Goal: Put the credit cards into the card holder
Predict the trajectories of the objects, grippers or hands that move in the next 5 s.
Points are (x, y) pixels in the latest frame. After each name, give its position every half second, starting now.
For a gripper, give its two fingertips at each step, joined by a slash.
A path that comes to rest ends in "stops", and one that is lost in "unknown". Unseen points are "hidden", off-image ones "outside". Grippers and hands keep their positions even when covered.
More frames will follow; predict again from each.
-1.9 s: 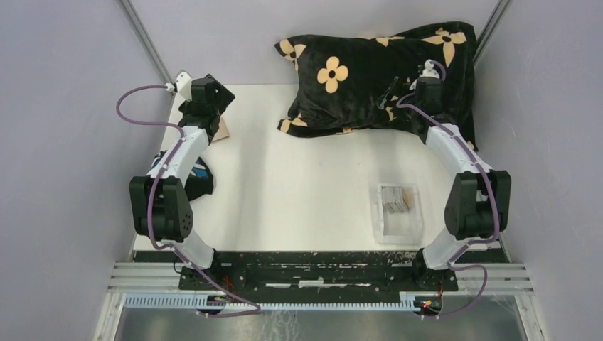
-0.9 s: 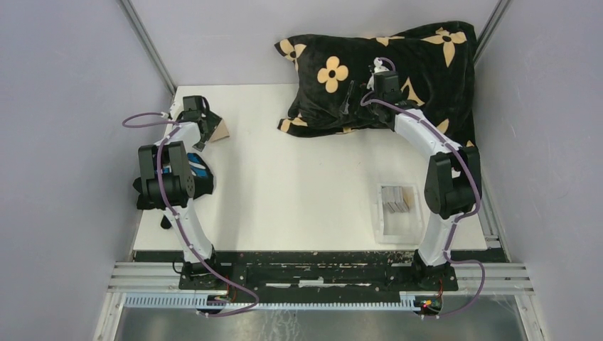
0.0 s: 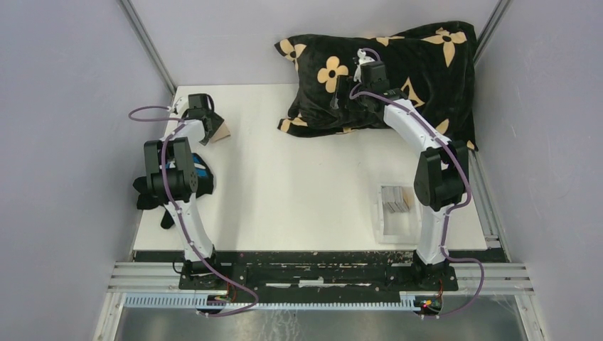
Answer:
tan card holder: (218, 130) (220, 130) (223, 129) (226, 128) hidden hidden hidden (306, 179) stops
robot's left gripper: (208, 138)/(218, 124) (214, 141)/(226, 129) (218, 138)/(223, 133) (224, 134)/(225, 134) (234, 123)/(234, 123) (257, 145)/(257, 145) (293, 183)/(293, 183) (309, 187)/(329, 202) (290, 171)/(314, 176) (281, 168)/(293, 166) (289, 181)/(291, 180)
robot's right gripper: (332, 104)/(352, 104) (331, 99)/(352, 99) (333, 101)/(353, 100) (334, 101)/(352, 100) (335, 100)/(353, 98) (344, 104)/(363, 105) (366, 115)/(388, 121) (377, 119)/(399, 125) (373, 122)/(396, 127) (343, 153)/(357, 154) (332, 174)/(332, 174)

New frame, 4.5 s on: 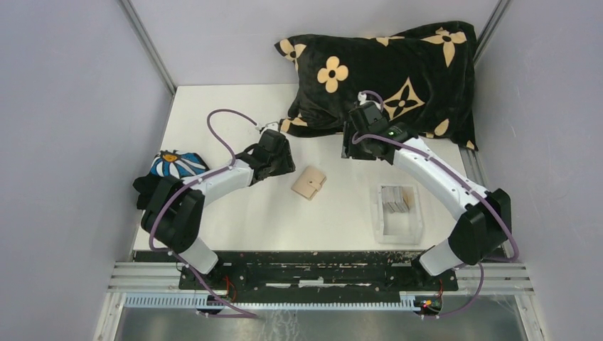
robot's left gripper: (282, 168)/(293, 166) (289, 181)/(291, 180) (290, 185)/(291, 185) (287, 193)/(289, 193) (294, 199)/(295, 199) (286, 194)/(287, 194) (277, 196)/(285, 193) (275, 199)/(284, 196) (275, 199)/(284, 197) (274, 198)/(286, 194) (280, 187)/(295, 184)
robot's right gripper: (343, 154)/(357, 155) (332, 174)/(332, 174) (327, 181)/(327, 181) (319, 177)/(319, 177) (316, 171)/(316, 171) (312, 160)/(329, 153) (293, 173)/(310, 163) (299, 181)/(314, 171) (301, 183)/(315, 173) (304, 181)/(313, 175) (307, 178)/(311, 176)

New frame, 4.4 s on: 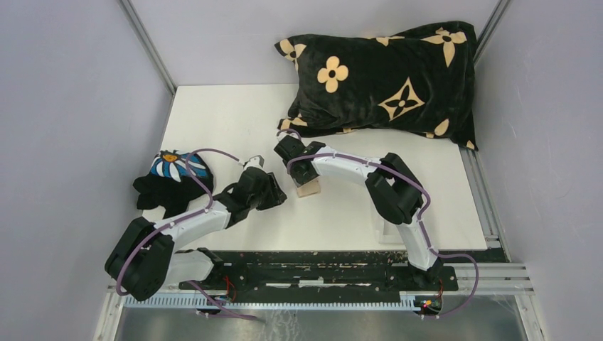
robot's left gripper: (274, 199)/(285, 196) (279, 188)/(295, 184) (284, 183)/(300, 179) (293, 177)/(304, 175) (296, 177)/(302, 175) (296, 175)/(304, 174) (290, 179)/(300, 176) (279, 186)/(293, 182) (301, 180)/(317, 179) (336, 193)/(350, 194) (351, 195)/(365, 197)
robot's right gripper: (304, 181)/(314, 175) (306, 179)/(311, 176) (310, 176)/(312, 175) (312, 174)/(313, 173) (315, 173)/(315, 172) (331, 169)/(331, 169) (339, 172)/(344, 172) (342, 173)/(349, 172) (345, 154)/(355, 153) (377, 171)/(393, 170) (394, 187)/(411, 190)

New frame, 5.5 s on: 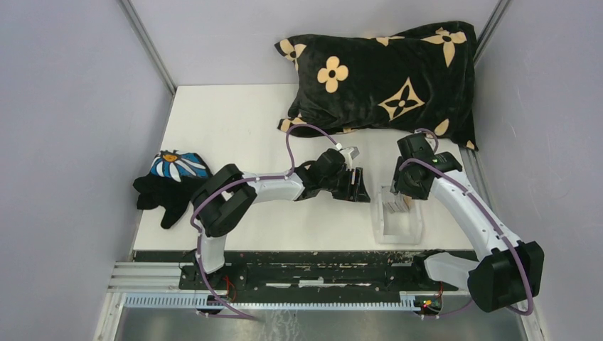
tan card holder: hidden (314, 173) (314, 173) (314, 173) (314, 173) (313, 174) (306, 176) (300, 176) stops
clear plastic tray: (398, 213) (398, 213) (395, 212) (390, 209) (373, 187) (356, 168) (342, 162) stops
gold credit card: (408, 197) (408, 197) (406, 197) (403, 196) (384, 173) (365, 153) (348, 146) stops
stack of grey cards: (394, 199) (394, 199) (392, 197) (389, 195) (370, 174) (352, 155) (336, 150) stops
robot's left gripper: (357, 199)/(370, 201) (357, 201)/(370, 203) (357, 201)/(370, 202) (325, 174)/(338, 172) (312, 162)/(326, 160) (305, 171)/(319, 169) (295, 176)/(309, 174) (289, 174)/(305, 171) (288, 161)/(304, 158) (296, 144)/(312, 141) (296, 151)/(311, 148)
robot's right gripper: (396, 192)/(411, 196) (413, 195)/(427, 201) (409, 203)/(419, 208) (406, 203)/(411, 205) (389, 178)/(393, 179) (365, 156)/(369, 156) (351, 151)/(355, 151) (347, 147)/(358, 146) (345, 135)/(357, 134) (335, 139)/(347, 138) (332, 140)/(344, 140)

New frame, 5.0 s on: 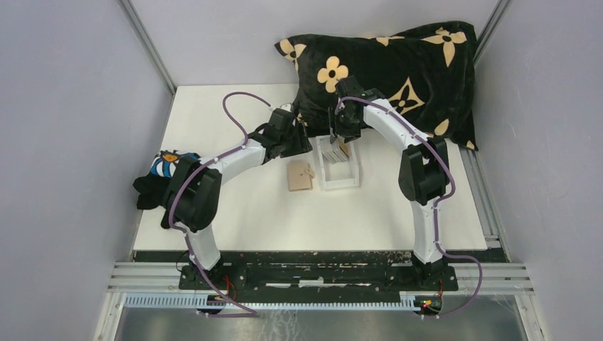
gold credit card: (345, 147) (342, 147) (341, 147) (339, 148) (339, 148) (339, 147) (342, 140) (336, 144) (320, 161) (305, 175) (296, 172)
robot's left gripper: (296, 151)/(311, 148) (298, 154)/(311, 151) (301, 156)/(313, 154) (301, 157)/(312, 155) (301, 158)/(313, 155) (301, 159)/(313, 157) (297, 152)/(312, 149) (293, 143)/(311, 144) (300, 163)/(313, 168) (305, 172)/(310, 176) (305, 177)/(305, 177)
robot's right gripper: (332, 141)/(344, 141) (331, 143)/(343, 145) (327, 144)/(337, 146) (327, 145)/(335, 147) (327, 145)/(332, 146) (332, 146)/(332, 146) (345, 134)/(345, 134) (336, 142)/(336, 142) (320, 166)/(320, 166) (313, 168)/(313, 168) (312, 166)/(315, 167)

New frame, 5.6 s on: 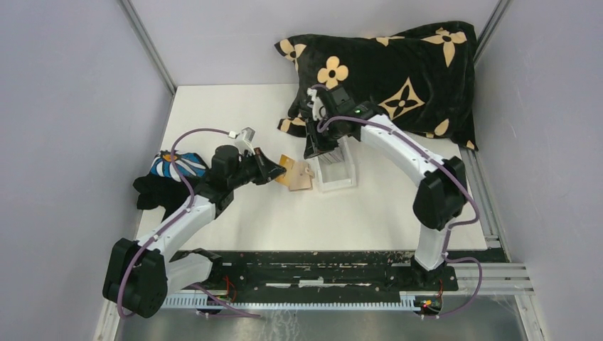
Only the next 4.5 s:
gold credit card: (285, 170) (281, 172) (279, 174) (280, 174) (281, 172) (282, 169) (281, 168) (288, 165) (298, 170) (308, 176)
robot's left gripper: (285, 169)/(285, 169) (278, 171)/(278, 171) (279, 171)/(279, 171) (279, 173)/(279, 173) (280, 171)/(280, 171) (282, 168)/(282, 168) (281, 169)/(282, 166) (275, 180)/(280, 170) (272, 183)/(278, 175) (272, 185)/(278, 180)
robot's right gripper: (305, 157)/(308, 156) (309, 163)/(309, 163) (318, 158)/(318, 158) (305, 164)/(311, 162) (292, 170)/(299, 171) (284, 166)/(289, 168) (285, 165)/(285, 165) (289, 163)/(289, 163) (296, 161)/(296, 161) (308, 169)/(308, 169)

